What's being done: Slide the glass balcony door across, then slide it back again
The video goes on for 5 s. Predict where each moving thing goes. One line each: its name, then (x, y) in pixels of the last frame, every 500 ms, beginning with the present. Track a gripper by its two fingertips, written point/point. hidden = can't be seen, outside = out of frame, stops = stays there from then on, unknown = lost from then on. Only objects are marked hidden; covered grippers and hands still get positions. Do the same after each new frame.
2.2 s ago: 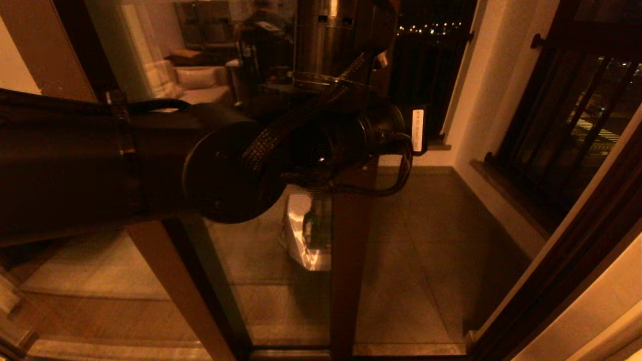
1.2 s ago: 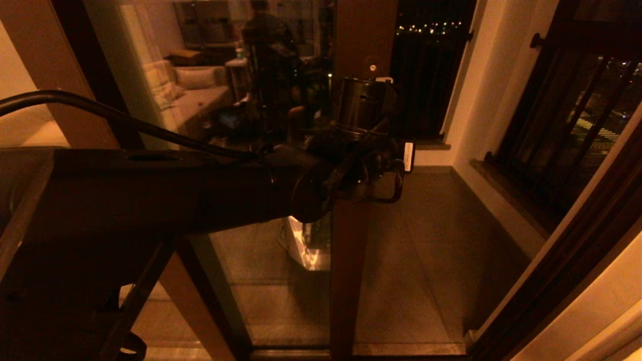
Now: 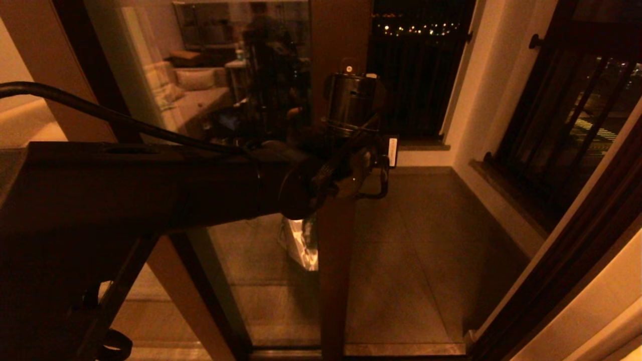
sliding glass door: (221, 175) (207, 175) (197, 176) (188, 176) (178, 176) (168, 177) (161, 178) (156, 178) (145, 178) (141, 178) (138, 178)
robot's left gripper: (363, 127)/(364, 127) (350, 125)/(352, 125) (330, 119)/(332, 119) (314, 109)/(315, 109) (293, 98)/(295, 98) (279, 94)/(281, 94) (266, 88)/(268, 88) (253, 85)/(255, 85) (244, 83)/(245, 83) (234, 85)/(236, 84) (220, 89)/(222, 89)

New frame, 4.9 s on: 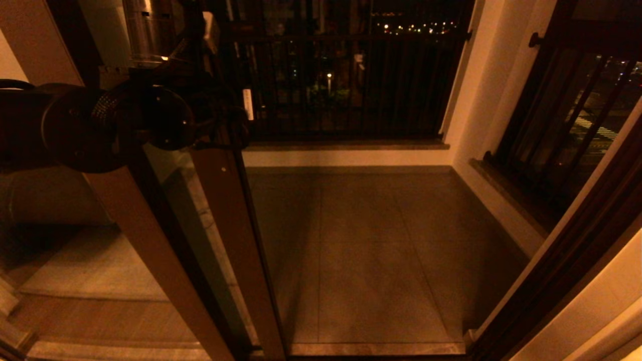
sliding glass door: (138, 178) (135, 179) (122, 179) (116, 179) stops
robot's left gripper: (222, 89)/(224, 89) (214, 90)/(215, 90) (203, 89)/(205, 89) (197, 90)/(199, 89) (183, 82)/(185, 82) (167, 119)/(169, 119) (149, 125)/(179, 123) (159, 119)/(207, 114) (158, 114)/(201, 111) (159, 112)/(203, 110) (166, 109)/(210, 107)

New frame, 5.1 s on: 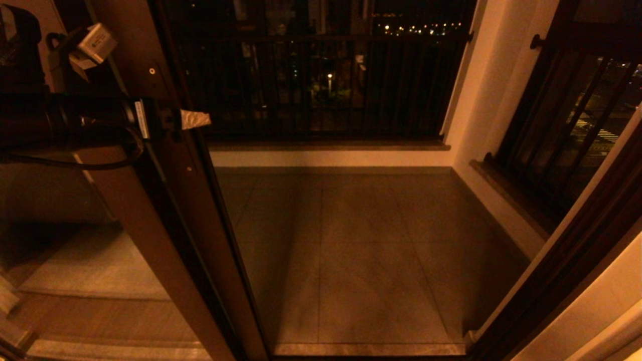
sliding glass door: (115, 179) (115, 179) (116, 179) (117, 179) (120, 179) (128, 179) (139, 179) (147, 178) (149, 178) stops
robot's left gripper: (167, 110)/(211, 107) (174, 112)/(216, 110) (184, 113)/(224, 111) (192, 112)/(232, 111) (203, 109)/(243, 108) (214, 108)/(255, 108) (227, 107)/(268, 107) (237, 108)/(281, 109) (241, 109)/(288, 112) (246, 110)/(293, 112) (262, 111)/(313, 116)

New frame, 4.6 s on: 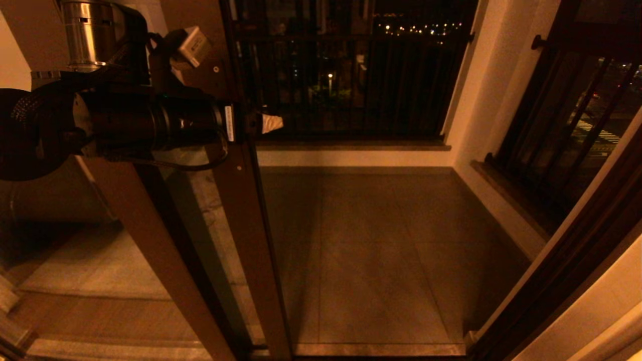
robot's left gripper: (249, 110)/(298, 113) (263, 112)/(314, 116) (266, 115)/(317, 120) (262, 114)/(309, 118) (246, 114)/(286, 117) (250, 114)/(290, 116) (260, 116)/(300, 119) (245, 109)/(285, 111) (246, 112)/(286, 114) (260, 113)/(300, 116) (271, 115)/(312, 118)

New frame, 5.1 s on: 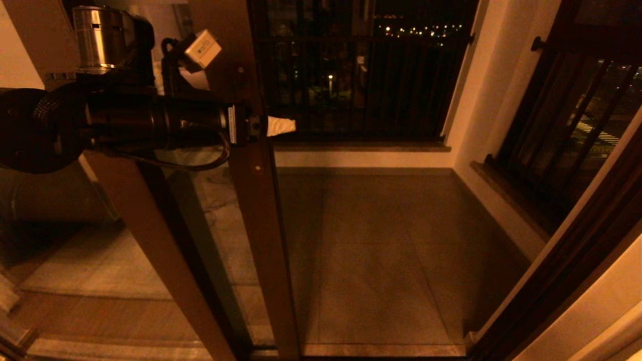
sliding glass door: (162, 178) (173, 176) (184, 176) (193, 176) (201, 176) (204, 175) (211, 175) (219, 175) (230, 175) (235, 175) (241, 175)
robot's left gripper: (273, 114)/(314, 118) (284, 114)/(325, 119) (301, 113)/(347, 118) (314, 114)/(361, 120) (324, 115)/(372, 122) (338, 116)/(388, 123) (345, 116)/(397, 125) (360, 118)/(416, 127) (373, 125)/(429, 136) (383, 125)/(441, 137) (391, 122)/(450, 134)

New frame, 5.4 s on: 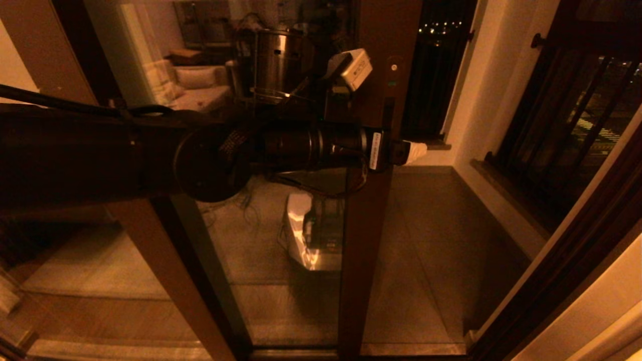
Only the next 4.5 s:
robot's left gripper: (378, 126)/(440, 137) (293, 125)/(361, 133) (74, 178)/(111, 181) outside outside outside outside stops

